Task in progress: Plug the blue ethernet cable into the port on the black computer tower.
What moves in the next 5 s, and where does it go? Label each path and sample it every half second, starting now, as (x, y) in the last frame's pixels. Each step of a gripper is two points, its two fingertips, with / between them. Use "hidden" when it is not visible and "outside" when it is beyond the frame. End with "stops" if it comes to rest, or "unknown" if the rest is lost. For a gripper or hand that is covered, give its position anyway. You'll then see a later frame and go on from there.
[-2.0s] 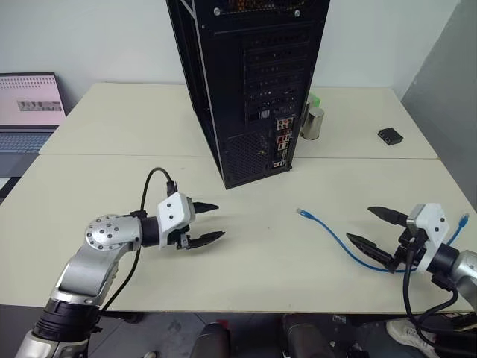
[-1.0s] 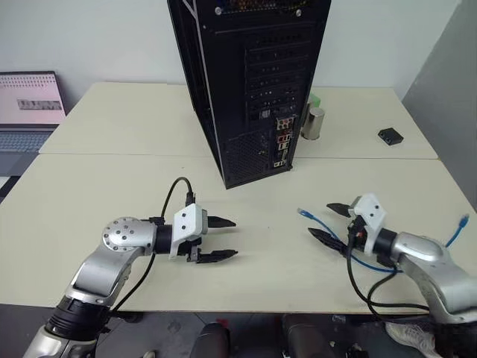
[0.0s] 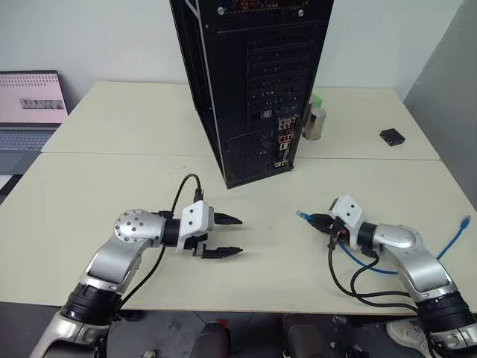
blue ethernet cable: (385, 246) (362, 247) (360, 247) (358, 247) (357, 248) (358, 245) (358, 241) (358, 241) (357, 242) (356, 233) (356, 209)
left gripper: (243, 223)/(243, 250) (262, 216)/(262, 243) (263, 218)/(263, 238) (266, 223)/(265, 235) (269, 226)/(268, 233) (272, 218)/(270, 226) (275, 210)/(271, 219) (275, 207)/(270, 217) (274, 206)/(270, 219) (264, 198)/(271, 215) (237, 181)/(271, 195)
right gripper: (309, 216)/(307, 221) (278, 223)/(277, 229) (276, 224)/(275, 231) (274, 225)/(273, 234) (274, 222)/(272, 237) (278, 218)/(273, 234) (282, 213)/(273, 231) (281, 214)/(276, 223) (280, 216)/(276, 220) (282, 202)/(278, 206) (289, 161)/(285, 166)

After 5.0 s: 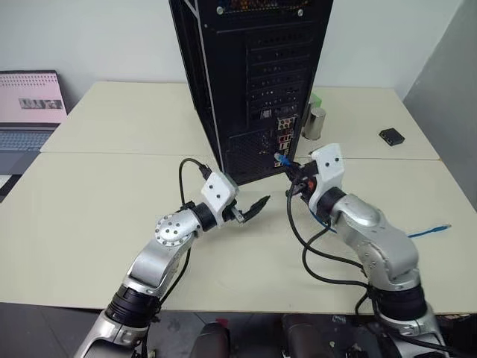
blue ethernet cable: (356, 209) (357, 205) (356, 204) (355, 204) (354, 203) (352, 202) (349, 201) (346, 201) (338, 198) (345, 201) (344, 201)
left gripper: (237, 181)/(271, 195) (231, 167)/(266, 179) (232, 164)/(267, 177) (233, 165)/(268, 178) (234, 165)/(269, 179) (234, 166)/(269, 179) (234, 166)/(269, 179) (234, 166)/(269, 179) (235, 166)/(269, 179) (230, 166)/(265, 179) (220, 162)/(254, 177)
right gripper: (289, 161)/(285, 166) (293, 150)/(289, 153) (293, 147)/(288, 150) (293, 146)/(288, 149) (292, 145)/(288, 149) (290, 144)/(285, 148) (286, 143)/(281, 147) (282, 142)/(277, 146) (274, 139)/(270, 144) (297, 146)/(279, 154) (326, 157)/(303, 182)

